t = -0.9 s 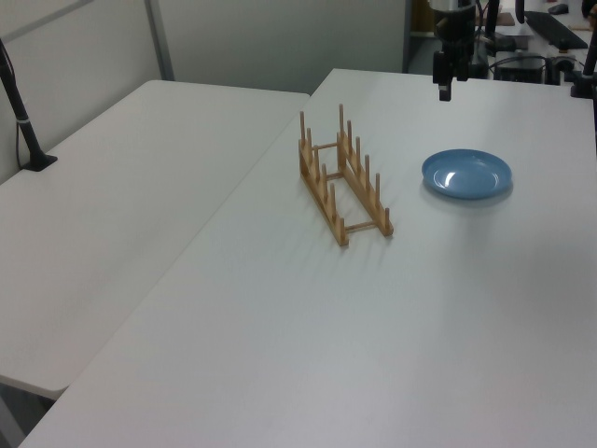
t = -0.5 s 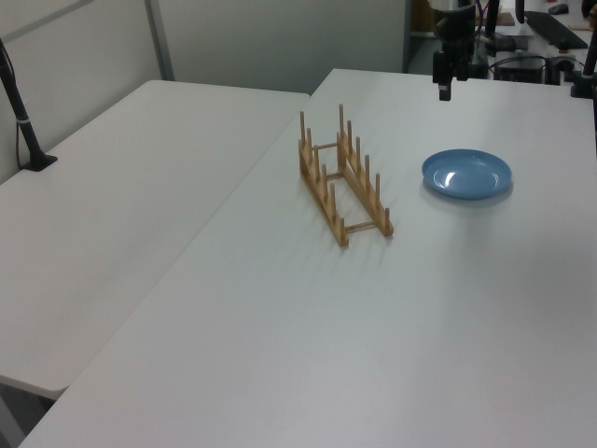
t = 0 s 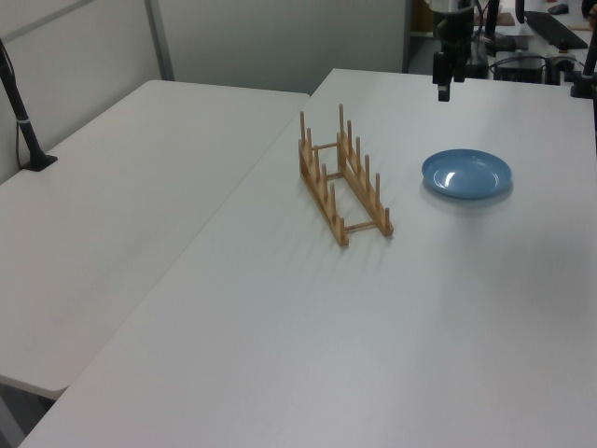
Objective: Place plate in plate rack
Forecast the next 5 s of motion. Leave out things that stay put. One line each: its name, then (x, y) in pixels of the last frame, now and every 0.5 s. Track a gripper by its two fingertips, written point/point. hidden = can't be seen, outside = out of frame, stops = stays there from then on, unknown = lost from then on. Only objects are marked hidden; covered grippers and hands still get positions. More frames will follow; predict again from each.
blue plate: (466, 174) (466, 174) (466, 174) (466, 174) (460, 174) (445, 131) (390, 51) (354, 44) (335, 64) (323, 87) (324, 113)
gripper: (458, 83)/(443, 100) (456, 104)/(444, 117) (462, 143)/(459, 154) (462, 155)/(461, 160) (460, 155)/(460, 157) (450, 105)/(450, 106) (400, 16)/(399, 18) (365, 1)/(365, 3) (343, 22)/(342, 24) (332, 44)/(331, 46) (332, 71)/(332, 75)

